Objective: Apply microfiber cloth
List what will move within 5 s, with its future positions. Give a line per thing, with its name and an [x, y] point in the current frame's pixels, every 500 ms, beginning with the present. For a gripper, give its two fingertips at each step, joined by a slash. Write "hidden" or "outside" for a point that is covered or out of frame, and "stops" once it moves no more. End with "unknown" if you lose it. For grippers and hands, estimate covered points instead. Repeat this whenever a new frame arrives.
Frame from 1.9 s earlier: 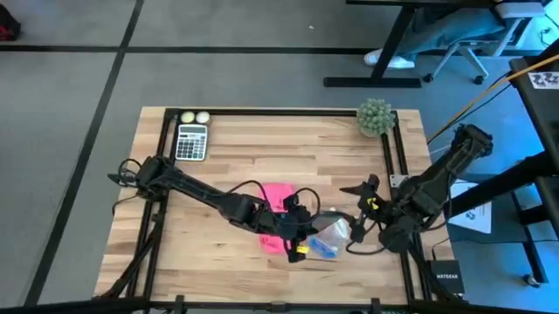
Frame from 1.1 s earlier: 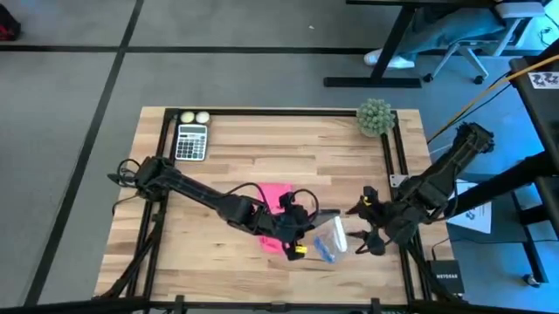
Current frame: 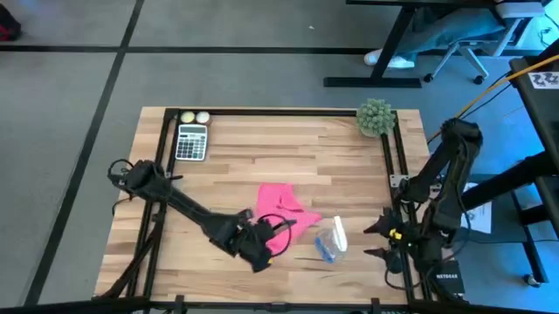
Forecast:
pink microfiber cloth: [283, 217] [283, 217] [283, 217] [283, 217] [283, 217] [283, 217] [283, 217] [283, 218] [283, 222] [281, 229] [265, 245]
black smartphone: [279, 229] [262, 240] [245, 251] [238, 255] stops
left gripper: [276, 236]/[269, 222] [259, 249]/[253, 233] [242, 261]/[237, 244] [234, 266]/[229, 247] [231, 265]/[227, 241] [230, 265]/[228, 236] [232, 262]/[227, 240] [234, 260]/[227, 243] stops
right gripper: [363, 251]/[362, 232] [362, 250]/[362, 232] [360, 250]/[362, 232] [356, 241]/[360, 224] [351, 220]/[357, 201] [333, 200]/[339, 180] [294, 199]/[296, 180] [269, 204]/[270, 187] [268, 216]/[268, 204] [268, 223]/[268, 215] [258, 236]/[258, 231]

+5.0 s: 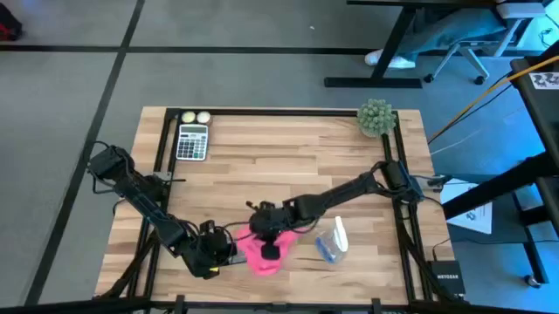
pink microfiber cloth: [265, 245] [254, 252] [254, 258] [250, 260] [267, 265] [255, 262] [253, 259] [258, 257] [263, 255] [256, 254] [248, 254]
right gripper: [258, 236]/[258, 231] [248, 243]/[248, 238] [247, 249]/[247, 243] [241, 249]/[241, 243] [256, 250]/[256, 245] [248, 248]/[248, 243] [247, 246]/[247, 241] [251, 245]/[251, 240] [254, 244]/[254, 239] [249, 246]/[249, 241] [246, 251]/[246, 245]

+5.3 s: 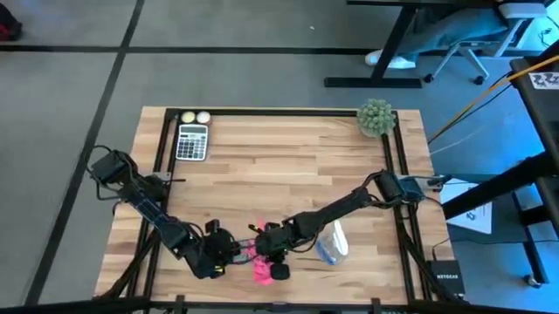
pink microfiber cloth: [263, 255] [252, 256] [266, 261] [268, 262] [262, 251] [255, 237] [254, 247] [245, 265] [259, 279] [258, 269] [265, 275]
left gripper: [240, 255]/[237, 243] [239, 255]/[236, 243] [240, 255]/[237, 243] [239, 253]/[235, 242] [235, 253]/[235, 242] [231, 255]/[234, 242] [227, 252]/[229, 237] [235, 246]/[237, 233] stops
right gripper: [259, 251]/[259, 246] [246, 247]/[246, 242] [255, 251]/[255, 246] [261, 255]/[261, 250] [256, 247]/[256, 241] [251, 235]/[251, 230] [256, 242]/[256, 237] [241, 246]/[241, 241] [251, 259]/[251, 254] [249, 250]/[249, 245] [256, 256]/[256, 251]

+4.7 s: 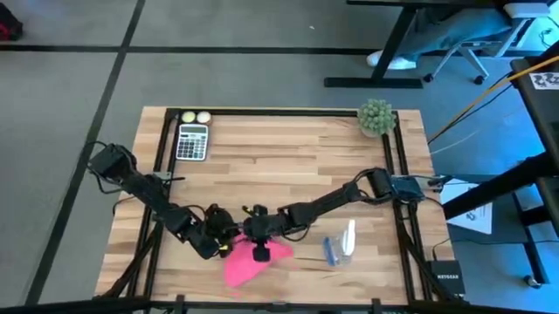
pink microfiber cloth: [252, 258] [273, 286] [274, 285] [274, 285] [254, 273] [244, 273] [248, 283] [246, 278] [244, 273] [250, 276] [256, 276]
right gripper: [245, 239]/[245, 234] [264, 268]/[263, 263] [264, 268]/[263, 263] [264, 269]/[264, 264] [252, 259]/[251, 254] [246, 260]/[245, 255] [249, 269]/[248, 264] [245, 265]/[244, 260] [242, 260]/[241, 255] [246, 261]/[245, 256] [250, 261]/[249, 256]

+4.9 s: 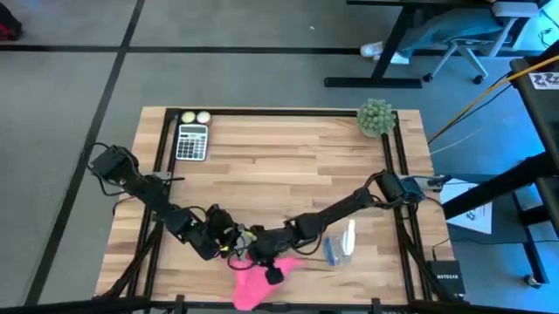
pink microfiber cloth: [260, 278] [238, 267] [257, 282] [249, 267] [254, 279] [254, 270] [261, 259] [279, 258] [290, 251] [287, 253] [283, 255]
left gripper: [238, 247]/[239, 233] [238, 247]/[239, 233] [238, 247]/[239, 233] [238, 247]/[239, 233] [238, 247]/[239, 233] [238, 247]/[239, 233] [237, 247]/[239, 233] [236, 246]/[238, 232] [232, 243]/[233, 224] [226, 243]/[224, 228] [225, 255]/[223, 244]
right gripper: [253, 263]/[252, 258] [236, 253]/[235, 248] [255, 270]/[254, 265] [247, 250]/[246, 245] [250, 260]/[249, 254] [249, 251]/[249, 246] [254, 242]/[254, 237] [270, 244]/[270, 238] [279, 239]/[278, 230] [276, 243]/[274, 229] [283, 244]/[279, 229]

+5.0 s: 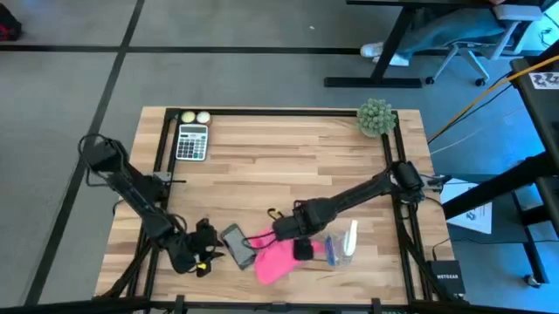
pink microfiber cloth: [283, 255] [284, 256] [284, 251] [281, 245] [278, 239] stops
black smartphone: [239, 247] [240, 245] [245, 238] [245, 226] [245, 212] [246, 197] [251, 194] stops
left gripper: [225, 255]/[223, 244] [230, 255]/[228, 244] [238, 232]/[236, 219] [230, 238]/[228, 228] [224, 243]/[222, 234] [224, 242]/[222, 234] [223, 242]/[221, 233] [224, 223]/[223, 216] [226, 198]/[225, 194] [227, 178]/[227, 177] [224, 177]/[224, 175]
right gripper: [283, 244]/[279, 229] [254, 250]/[249, 230] [245, 235]/[244, 220] [245, 225]/[245, 212] [245, 213]/[246, 201] [247, 197]/[248, 185] [254, 191]/[257, 179] [282, 186]/[284, 177] [315, 180]/[316, 176] [342, 177]/[342, 175] [346, 180]/[346, 178]

